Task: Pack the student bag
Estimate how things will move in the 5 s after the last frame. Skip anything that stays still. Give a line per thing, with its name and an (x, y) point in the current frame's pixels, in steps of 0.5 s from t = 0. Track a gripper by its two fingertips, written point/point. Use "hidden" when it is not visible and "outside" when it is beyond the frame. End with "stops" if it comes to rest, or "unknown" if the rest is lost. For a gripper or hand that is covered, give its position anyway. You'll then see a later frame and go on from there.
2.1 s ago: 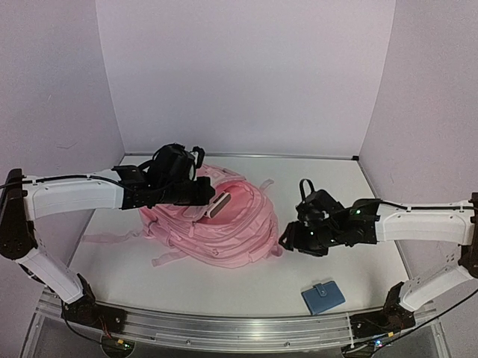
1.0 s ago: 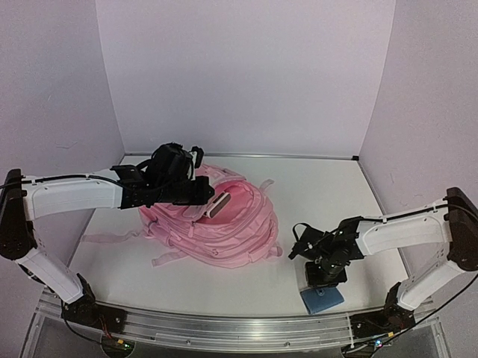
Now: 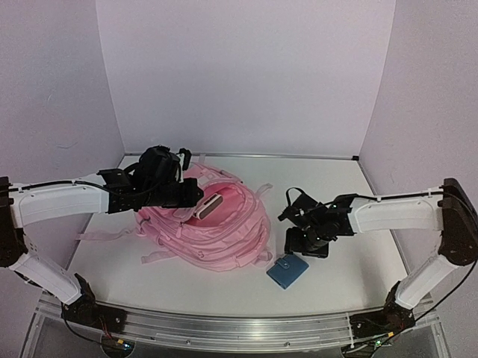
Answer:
blue wallet: (288, 271) (287, 270) (285, 269) (286, 263) (289, 234) (260, 215) (245, 213) (239, 212) (233, 211) (229, 210) hidden
left gripper: (203, 192)/(202, 196) (206, 194)/(205, 198) (206, 194)/(205, 198) (207, 195)/(206, 199) (211, 196)/(210, 200) (216, 199)/(214, 203) (219, 200)/(217, 204) (222, 200)/(221, 204) (226, 201)/(224, 204) (215, 201)/(211, 207) (178, 201)/(166, 213)
right gripper: (287, 253)/(305, 254) (293, 266)/(299, 270) (294, 264)/(298, 269) (298, 256)/(300, 260) (300, 226)/(301, 230) (271, 206)/(272, 209) (255, 205)/(256, 209) (249, 203)/(251, 207) (244, 201)/(246, 204) (235, 202)/(238, 208) (219, 210)/(225, 222)

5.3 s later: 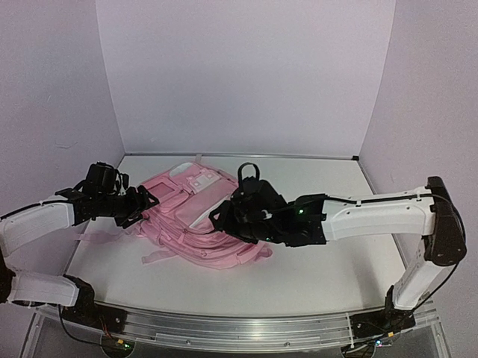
pink backpack: (202, 216) (205, 216) (209, 216) (214, 217) (215, 218) (215, 218) (218, 214) (223, 212) (221, 213) (219, 215) (216, 216)
left gripper: (158, 201)/(143, 217) (167, 209)/(158, 218) (175, 216)/(173, 219) (183, 220)/(181, 223) (184, 221)/(182, 224) (182, 220)/(181, 223) (182, 209)/(181, 211) (182, 198)/(169, 208) (189, 220)/(177, 231) (188, 224)/(182, 230) (182, 222)/(180, 224)
right gripper: (210, 215)/(217, 230) (205, 223)/(211, 235) (201, 230)/(206, 241) (198, 236)/(208, 248) (198, 238)/(208, 249) (203, 239)/(211, 249) (226, 243)/(229, 248) (212, 243)/(216, 249) (205, 242)/(211, 248) (223, 237)/(227, 244) (239, 229)/(242, 235)

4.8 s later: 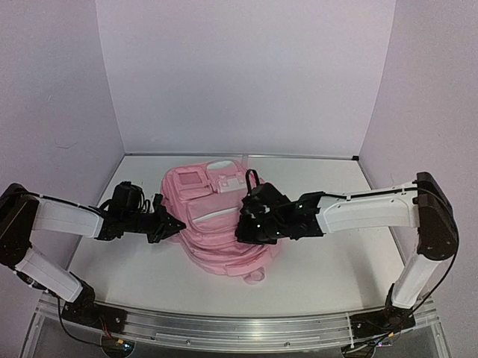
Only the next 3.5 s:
left gripper: (186, 225)/(184, 227) (175, 216)/(174, 218) (178, 193)/(167, 200) (166, 216)/(149, 230) (165, 231)/(159, 237) (164, 229)/(156, 236) (162, 216)/(142, 229) (119, 186)/(105, 199)
right gripper: (235, 234)/(238, 240) (245, 222)/(247, 226) (220, 246)/(222, 250) (208, 253)/(211, 257) (221, 250)/(223, 255) (238, 236)/(243, 242) (257, 215)/(266, 224) (326, 185)/(330, 194)

